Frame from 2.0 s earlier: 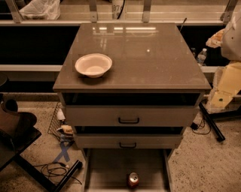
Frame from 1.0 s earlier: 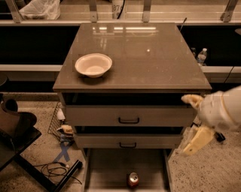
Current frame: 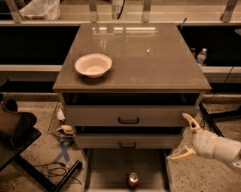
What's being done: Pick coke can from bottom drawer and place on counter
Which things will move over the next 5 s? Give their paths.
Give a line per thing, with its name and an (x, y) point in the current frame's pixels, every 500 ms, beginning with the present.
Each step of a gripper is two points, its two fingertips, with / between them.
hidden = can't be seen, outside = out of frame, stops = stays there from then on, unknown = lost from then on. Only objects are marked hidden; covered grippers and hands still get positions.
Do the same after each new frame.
cream two-finger robot gripper: (183, 114)/(168, 158) (177, 119)/(163, 162) (171, 124)/(159, 165) (164, 131)/(155, 171) (153, 142)/(151, 182) (147, 150)/(147, 189) (143, 155)/(144, 190) (140, 157)/(140, 190) (137, 159)/(137, 190) (135, 163)/(134, 190) (131, 171)/(129, 186)

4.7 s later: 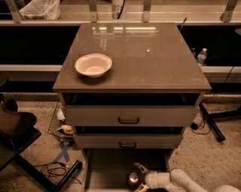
red coke can: (133, 180) (133, 180) (133, 181) (134, 181) (137, 180) (147, 174) (157, 162) (161, 154) (163, 150) (170, 129) (178, 97)
cream two-finger robot gripper: (134, 164)/(133, 190) (131, 171)/(129, 185) (130, 172)/(128, 186) (131, 172)/(129, 186) (134, 170)/(132, 186) (144, 163)/(141, 180) (154, 150)/(151, 168) (159, 141)/(156, 159) (160, 137)/(157, 155) (168, 114)/(164, 132) (176, 81)/(170, 97)

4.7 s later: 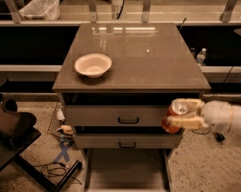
red coke can: (175, 118) (179, 87) (179, 67) (173, 53) (159, 42) (147, 32) (140, 22) (134, 31) (133, 33) stops
cream two-finger robot gripper: (173, 102)/(168, 119) (178, 71)/(171, 86) (177, 51)/(169, 64) (171, 37)/(164, 49) (157, 28)/(151, 36) (143, 20)/(139, 25) (136, 12)/(132, 16) (130, 21)/(126, 26) (128, 24)/(125, 30) (127, 27)/(124, 32) (127, 27)/(123, 33)

